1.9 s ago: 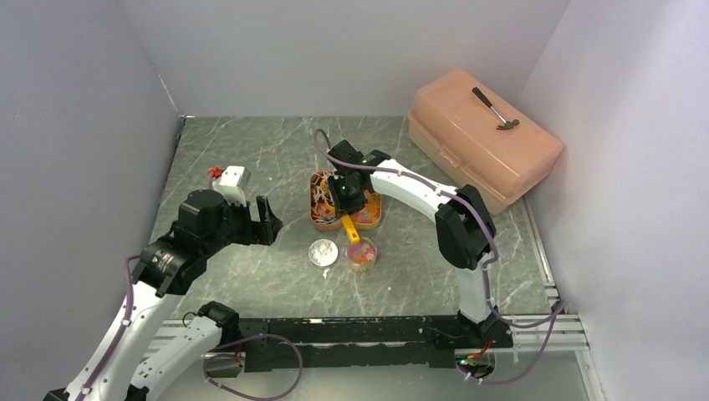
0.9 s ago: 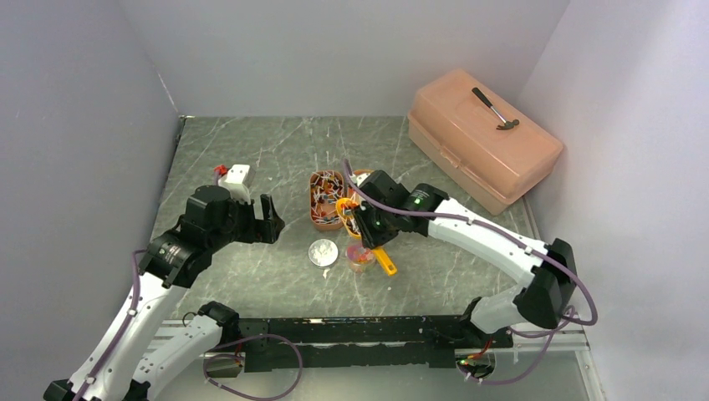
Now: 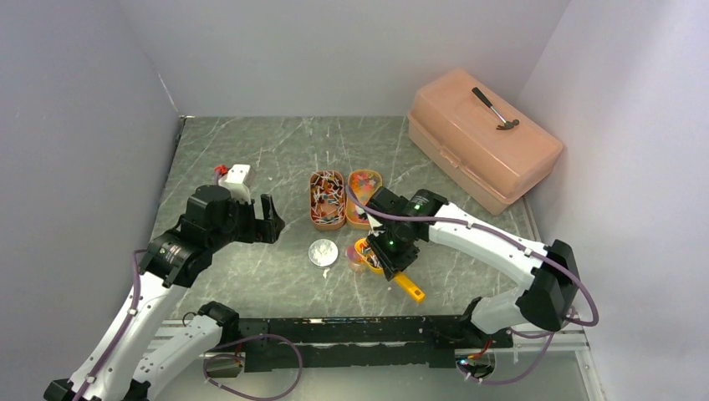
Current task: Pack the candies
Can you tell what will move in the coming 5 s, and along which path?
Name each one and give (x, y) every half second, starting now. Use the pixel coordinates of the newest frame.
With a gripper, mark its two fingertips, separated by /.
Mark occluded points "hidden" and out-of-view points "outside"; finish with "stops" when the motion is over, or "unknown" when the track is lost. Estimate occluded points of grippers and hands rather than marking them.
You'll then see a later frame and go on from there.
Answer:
orange plastic scoop: (383, 266) (380, 268) (378, 270) (381, 272) (385, 276) (388, 275) (393, 263) (403, 243) (411, 224) (412, 216) (411, 214)
robot's left gripper: (253, 219)/(283, 222) (252, 219)/(282, 222) (250, 218)/(281, 222) (250, 218)/(280, 222) (250, 218)/(280, 223) (250, 218)/(280, 223) (252, 219)/(282, 223) (257, 221)/(286, 225) (261, 220)/(290, 223) (271, 224)/(299, 226) (297, 225)/(322, 226)
robot's right gripper: (389, 277)/(396, 272) (387, 279)/(394, 275) (386, 281)/(394, 276) (387, 284)/(395, 280) (389, 284)/(397, 280) (389, 282)/(398, 280) (394, 272)/(402, 271) (400, 248)/(409, 247) (409, 229)/(418, 228) (410, 225)/(418, 225) (405, 224)/(421, 225)

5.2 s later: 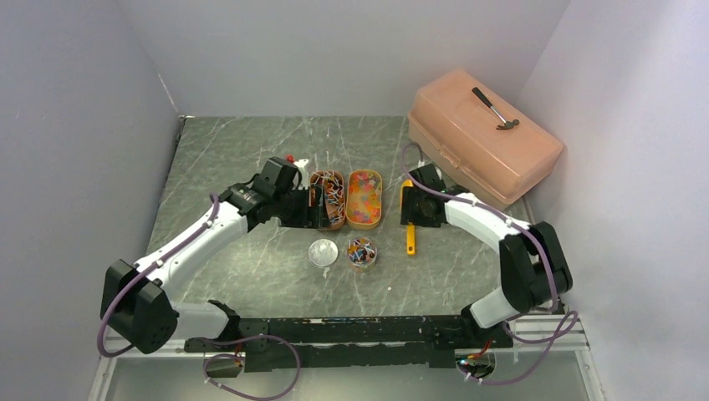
robot's left gripper: (307, 224)/(330, 226) (303, 222)/(327, 223) (277, 219)/(304, 221) (270, 227)/(297, 228) stops
robot's right gripper: (404, 222)/(423, 223) (377, 225)/(386, 223) (355, 247)/(355, 247) (348, 253)/(348, 253) (351, 259)/(351, 259) (356, 261)/(357, 260) (354, 256)/(355, 256) (350, 252)/(350, 252) (362, 263)/(362, 263) (363, 260)/(363, 260) (353, 249)/(354, 249)

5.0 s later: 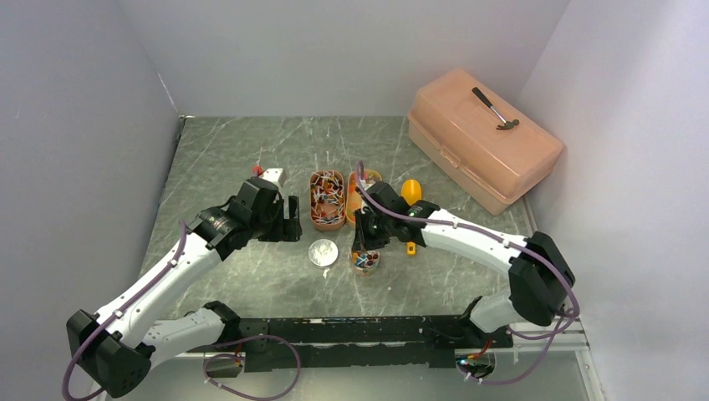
robot's left gripper: (273, 230)/(300, 231) (272, 229)/(300, 230) (272, 228)/(300, 229) (273, 228)/(300, 230) (284, 233)/(311, 235) (308, 242)/(337, 246) (313, 249)/(342, 253) (306, 251)/(336, 254) (308, 253)/(337, 256) stops
robot's right gripper: (354, 249)/(354, 249) (345, 248)/(345, 248) (346, 246)/(347, 246) (353, 243)/(354, 243) (359, 231)/(363, 231) (377, 229)/(396, 228) (388, 235)/(410, 233) stops

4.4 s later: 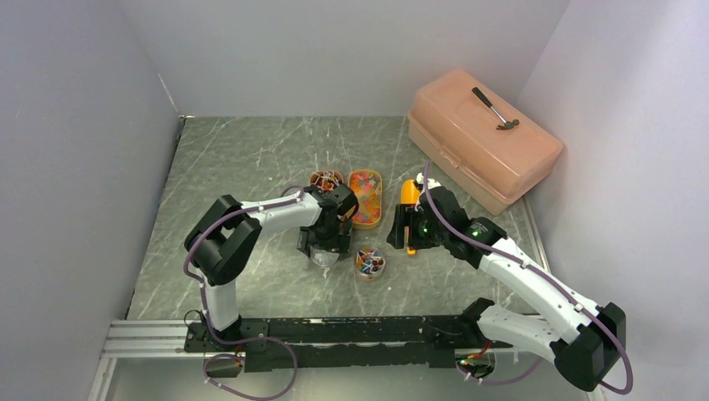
round silver lid: (325, 254) (327, 250) (328, 247) (347, 250) (360, 254) (362, 258) (366, 261) stops
robot's left gripper: (310, 255)/(339, 258) (311, 254)/(338, 258) (310, 249)/(338, 254) (335, 238)/(363, 248) (344, 250)/(371, 262) (347, 253)/(373, 266) (349, 257)/(375, 271) (353, 255)/(380, 268) stops
robot's right gripper: (389, 238)/(411, 237) (390, 237)/(411, 236) (390, 237)/(411, 236) (392, 238)/(412, 237) (405, 236)/(426, 236) (414, 236)/(435, 236) stops

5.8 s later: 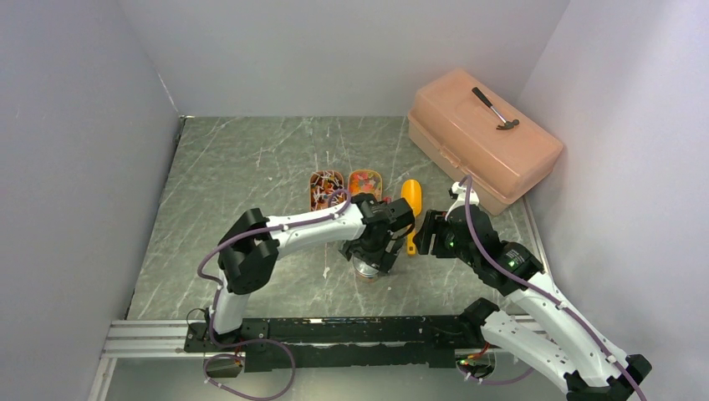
robot's left gripper: (351, 260)/(378, 274) (345, 263)/(373, 278) (342, 264)/(351, 267) (355, 249)/(355, 249) (359, 252)/(359, 252) (364, 251)/(364, 251) (368, 251)/(368, 251) (367, 252)/(367, 252) (363, 256)/(363, 256) (366, 262)/(366, 262) (367, 263)/(367, 263)
robot's right gripper: (415, 238)/(437, 238) (414, 239)/(435, 239) (402, 241)/(405, 241) (385, 245)/(385, 245) (378, 253)/(378, 253) (378, 253)/(378, 253) (384, 257)/(385, 257) (386, 261)/(387, 261) (377, 260)/(377, 260) stops

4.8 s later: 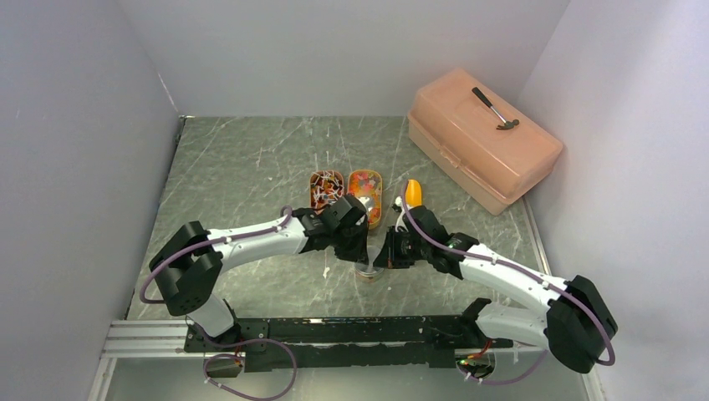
robot's left gripper: (367, 263)/(367, 263) (367, 263)/(367, 263) (369, 266)/(369, 266) (362, 268)/(362, 268) (355, 285)/(355, 285) (363, 267)/(363, 267) (374, 266)/(374, 266) (362, 263)/(363, 263) (331, 270)/(355, 279) (340, 271)/(362, 288) (349, 263)/(370, 282)
robot's right gripper: (375, 263)/(375, 263) (374, 260)/(375, 260) (375, 267)/(376, 267) (373, 251)/(373, 251) (373, 267)/(373, 267) (378, 246)/(378, 246) (381, 262)/(381, 262) (383, 248)/(383, 248) (388, 249)/(400, 247) (391, 250)/(406, 247) (392, 252)/(408, 249)

